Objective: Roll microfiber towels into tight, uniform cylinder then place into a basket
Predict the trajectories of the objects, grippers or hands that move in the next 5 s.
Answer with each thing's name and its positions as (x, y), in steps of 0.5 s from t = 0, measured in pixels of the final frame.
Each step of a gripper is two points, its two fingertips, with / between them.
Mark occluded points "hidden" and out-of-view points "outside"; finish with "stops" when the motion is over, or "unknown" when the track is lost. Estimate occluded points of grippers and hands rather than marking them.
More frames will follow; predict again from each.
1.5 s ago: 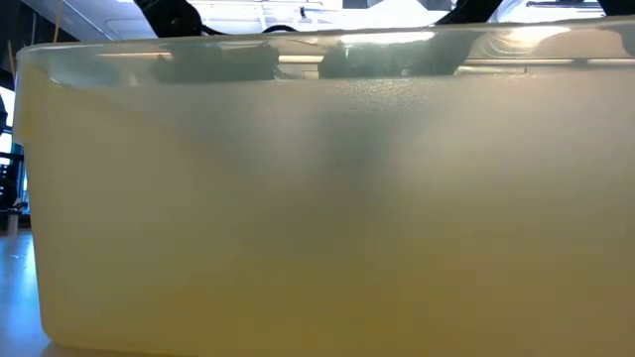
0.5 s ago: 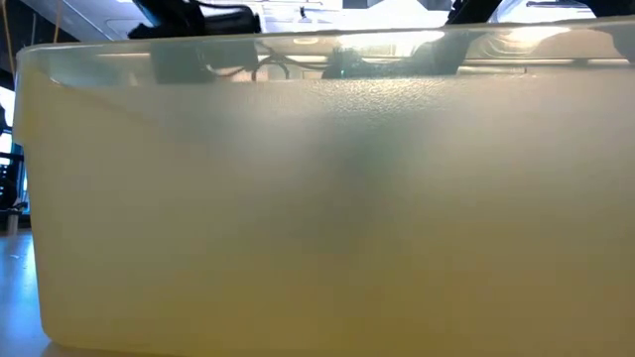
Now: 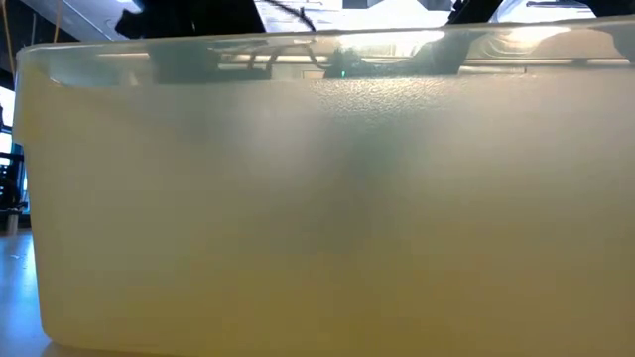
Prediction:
left gripper: (260, 206)/(286, 200) (267, 215)/(290, 209) (274, 225)/(293, 219) (277, 230)/(295, 224) stops
right gripper: (314, 226)/(331, 232) (314, 226)/(331, 232) (314, 226)/(331, 232) (315, 226)/(332, 232) (317, 226)/(335, 232) (317, 226)/(335, 232) (321, 223)/(343, 229) (322, 223)/(345, 229) (320, 224)/(340, 230) (318, 226)/(336, 232) (327, 216)/(351, 222)

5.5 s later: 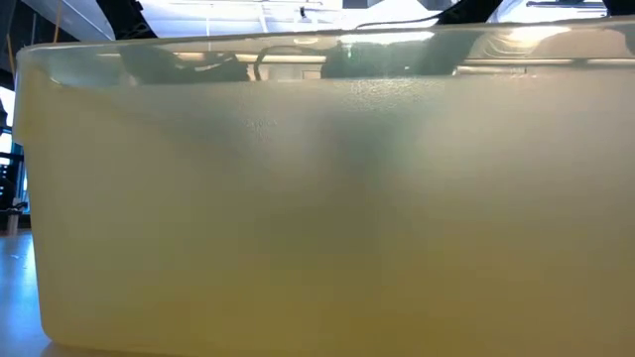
left gripper: (274, 230)/(292, 224) (274, 230)/(292, 224) (274, 230)/(292, 224) (262, 218)/(286, 212) (250, 211)/(276, 205) (254, 225)/(278, 219) (269, 230)/(289, 225) (274, 232)/(292, 226) stops
right gripper: (321, 226)/(341, 232) (317, 226)/(335, 232) (316, 226)/(333, 232) (316, 226)/(333, 232) (316, 226)/(333, 232) (316, 226)/(333, 232) (317, 226)/(336, 232) (324, 223)/(347, 229) (329, 216)/(353, 222) (325, 226)/(347, 232) (322, 226)/(341, 232)

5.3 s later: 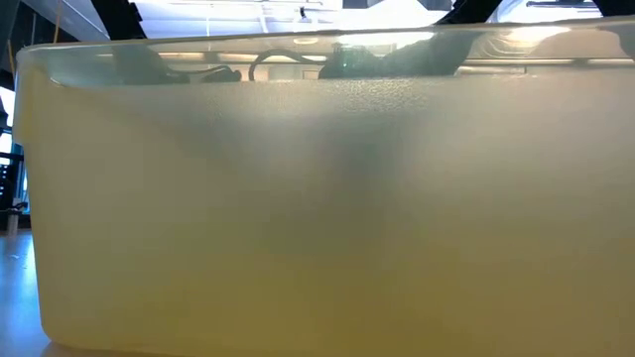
left gripper: (276, 232)/(294, 226) (260, 223)/(282, 217) (244, 214)/(270, 208) (248, 223)/(274, 217) (257, 228)/(280, 223) (269, 230)/(289, 225) (276, 232)/(294, 226) stops
right gripper: (319, 226)/(337, 232) (320, 226)/(338, 232) (321, 226)/(339, 232) (321, 226)/(339, 232) (321, 226)/(339, 232) (323, 224)/(342, 230) (330, 216)/(354, 222) (342, 215)/(366, 221) (349, 217)/(372, 223) (349, 223)/(370, 228) (347, 226)/(365, 232)

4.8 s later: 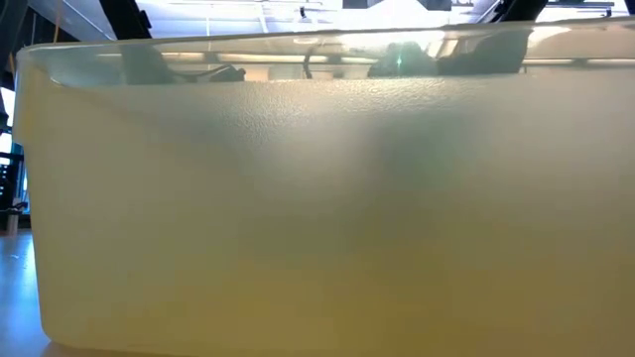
left gripper: (276, 232)/(294, 226) (274, 231)/(292, 225) (270, 230)/(290, 224) (253, 219)/(278, 213) (258, 223)/(281, 217) (268, 230)/(288, 224) (274, 230)/(292, 225) stops
right gripper: (349, 226)/(369, 232) (347, 226)/(364, 232) (345, 226)/(363, 232) (342, 226)/(360, 232) (339, 226)/(356, 232) (335, 226)/(353, 232) (331, 219)/(355, 225) (331, 214)/(354, 220) (341, 222)/(364, 228) (350, 226)/(369, 232) (348, 226)/(366, 232)

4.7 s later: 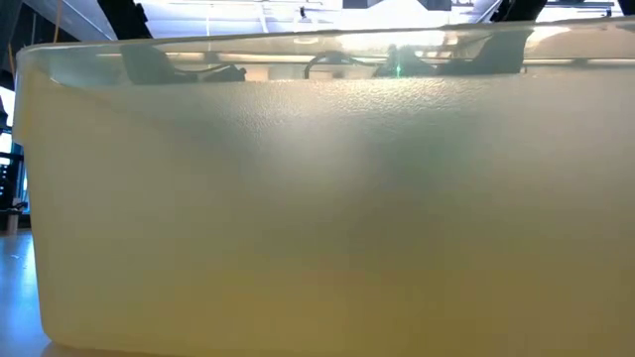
left gripper: (276, 232)/(294, 226) (276, 232)/(294, 226) (266, 227)/(289, 221) (254, 218)/(280, 212) (250, 215)/(276, 209) (257, 219)/(281, 213) (267, 226)/(287, 220) (276, 232)/(294, 226) stops

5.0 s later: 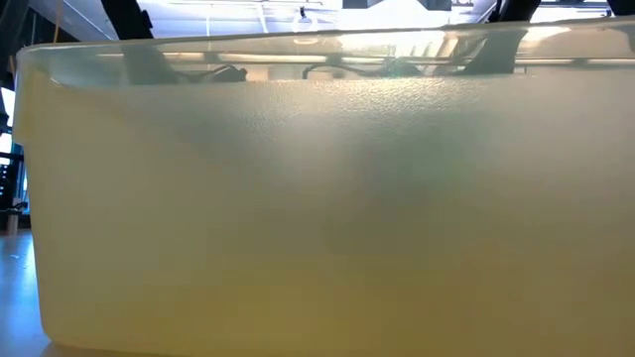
left gripper: (276, 232)/(294, 226) (258, 224)/(282, 218) (258, 222)/(282, 216) (272, 230)/(291, 224) (278, 231)/(297, 225) (282, 232)/(300, 226) (282, 232)/(300, 226) (279, 231)/(297, 225) (271, 226)/(292, 221) (273, 227)/(295, 221) (280, 230)/(300, 224)

